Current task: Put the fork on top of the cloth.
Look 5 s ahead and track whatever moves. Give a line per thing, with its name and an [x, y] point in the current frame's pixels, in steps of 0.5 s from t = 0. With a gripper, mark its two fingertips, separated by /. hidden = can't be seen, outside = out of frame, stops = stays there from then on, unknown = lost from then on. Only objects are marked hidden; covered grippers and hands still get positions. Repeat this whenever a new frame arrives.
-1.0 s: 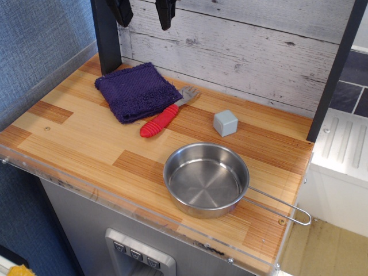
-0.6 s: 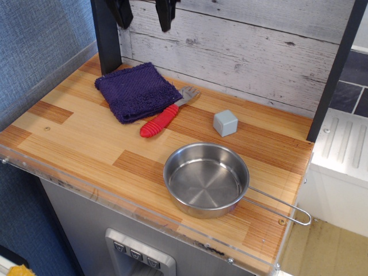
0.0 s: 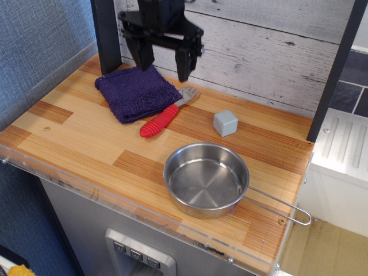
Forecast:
red-handled fork: [169, 113] [169, 113] [169, 113] [169, 113] [169, 113] [168, 113] [172, 113] [188, 95] [181, 67] [140, 80] [99, 93]
black robot gripper: [145, 70]/[183, 81] [137, 87]/[173, 102] [135, 109]/[170, 124] [138, 124]/[168, 137] [141, 132]/[165, 142] [142, 133]/[160, 141] [145, 132]/[162, 140] [158, 115]/[176, 124] [149, 87]/[169, 97] [110, 103]/[131, 112] [71, 118]/[92, 126]

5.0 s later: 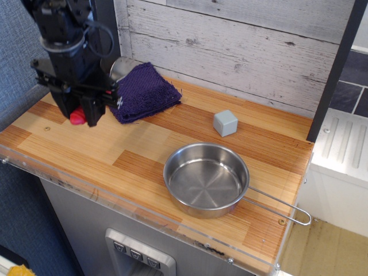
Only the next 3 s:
red-handled fork: [99, 93] [103, 98] [109, 102] [109, 106] [108, 108] stops
black robot gripper: [71, 118]/[92, 126] [78, 123]/[97, 129] [85, 126]/[102, 132] [86, 131]/[106, 136] [79, 128]/[113, 137] [78, 105]/[114, 114] [65, 70]/[104, 79]

